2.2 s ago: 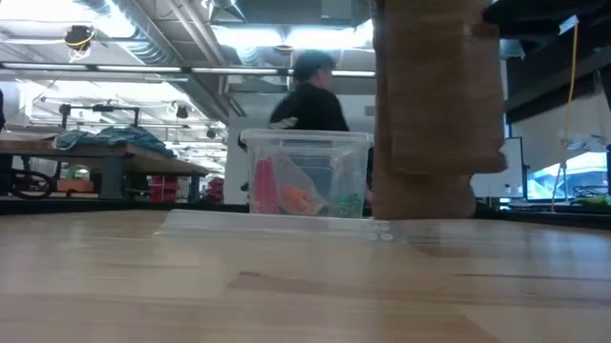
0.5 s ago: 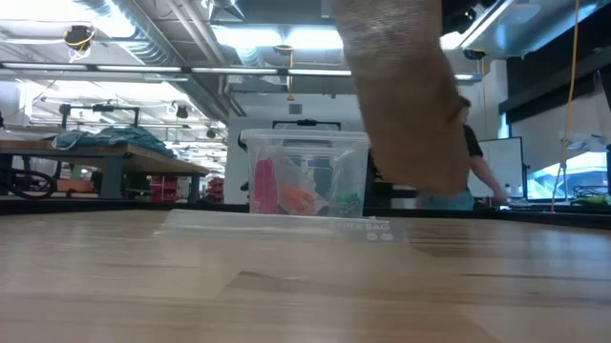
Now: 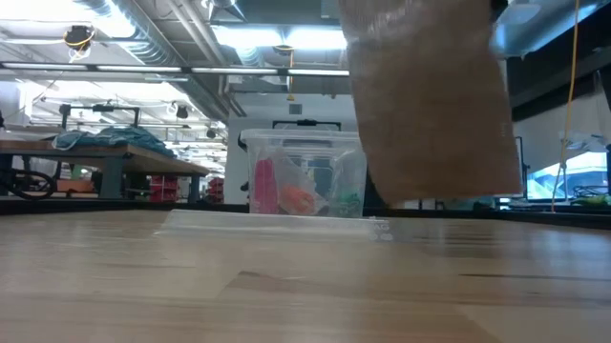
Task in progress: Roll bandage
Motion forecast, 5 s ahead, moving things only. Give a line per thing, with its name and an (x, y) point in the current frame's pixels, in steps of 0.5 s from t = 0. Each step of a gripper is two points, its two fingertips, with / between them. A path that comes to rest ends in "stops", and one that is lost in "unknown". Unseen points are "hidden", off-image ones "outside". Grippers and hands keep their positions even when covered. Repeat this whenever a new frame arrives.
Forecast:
brown elastic bandage: (430, 96) (424, 116) (420, 118) (417, 119) (415, 120) (415, 120) (420, 120) (457, 118) (479, 115) (514, 126) (542, 135)
robot's right gripper: outside/(451, 26) outside outside (442, 24)/(433, 43) (404, 38)/(394, 61) (410, 26)/(393, 54) (406, 55)/(406, 56) (447, 24)/(446, 24) outside outside outside

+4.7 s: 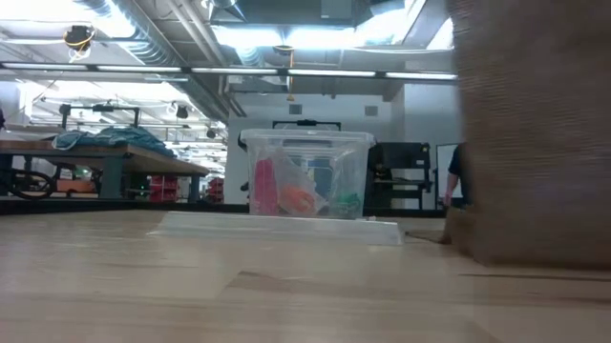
brown elastic bandage: (537, 134) (545, 136) (495, 123) (430, 126) (422, 126) (420, 126) (416, 126) (417, 126) (425, 117) (412, 74) (399, 31)
robot's right gripper: outside outside outside outside outside outside outside outside (484, 6)/(472, 20) (428, 7)/(421, 20) outside

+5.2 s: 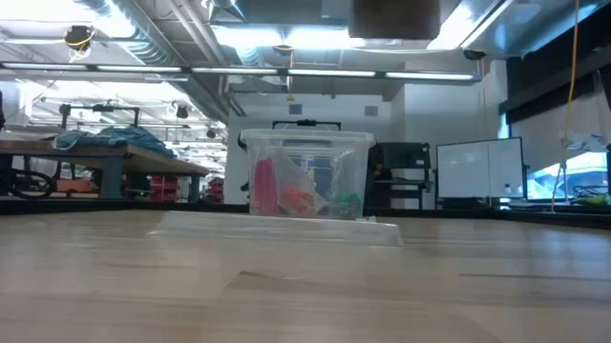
brown elastic bandage: (394, 14) (408, 33) (418, 48) (372, 108) (376, 122) (396, 122) (415, 121) (416, 119) (418, 119) (430, 121) (430, 122)
robot's right gripper: outside outside (423, 14)/(420, 27) outside/(455, 18) outside outside outside/(417, 5) outside outside outside outside

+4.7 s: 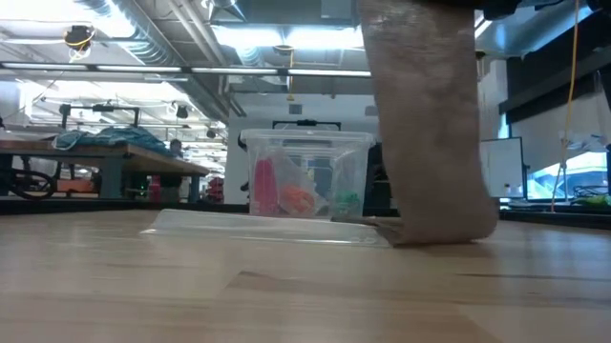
brown elastic bandage: (429, 122) (431, 123) (446, 123) (464, 122) (482, 122) (479, 114) (482, 114) (499, 119) (443, 123) (393, 124) (377, 118)
robot's left gripper: outside outside outside outside outside outside outside outside (333, 5)/(333, 5) (343, 23)/(343, 23) (343, 24)/(343, 24)
robot's right gripper: outside outside outside outside outside outside outside outside outside outside (325, 14)/(334, 38)

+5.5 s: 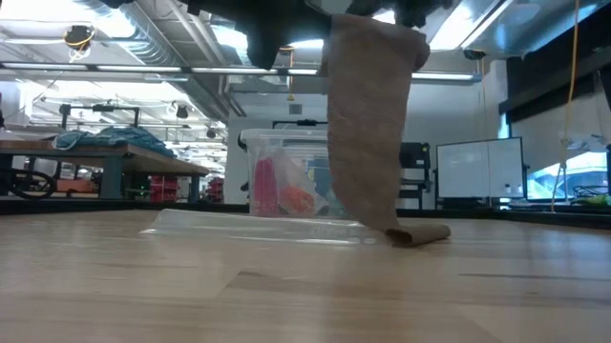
brown elastic bandage: (371, 122) (375, 121) (370, 115) (371, 111) (373, 111) (430, 54) (386, 45) (407, 36) (416, 23) (433, 60) (427, 124)
robot's left gripper: (342, 30)/(342, 30) (342, 30)/(342, 30) (341, 23)/(341, 23) (342, 20)/(342, 20) (342, 20)/(342, 20) (342, 21)/(342, 21) (346, 17)/(346, 17) outside outside outside outside
robot's right gripper: (339, 27)/(353, 62) (377, 5)/(388, 40) (457, 29)/(453, 61) (414, 100)/(410, 127) (390, 104)/(385, 117) outside outside (369, 36)/(372, 41) outside/(434, 17) (459, 56)/(450, 69) outside

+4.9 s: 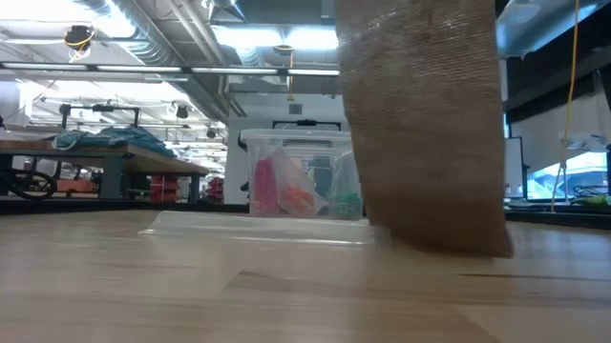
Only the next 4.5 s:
brown elastic bandage: (426, 124) (438, 128) (435, 128) (432, 128) (438, 127) (443, 126) (438, 126) (494, 124) (538, 105) hidden
robot's right gripper: outside/(448, 10) outside outside/(461, 51) outside/(443, 29) outside/(416, 16) (399, 1)/(396, 11) outside outside outside outside

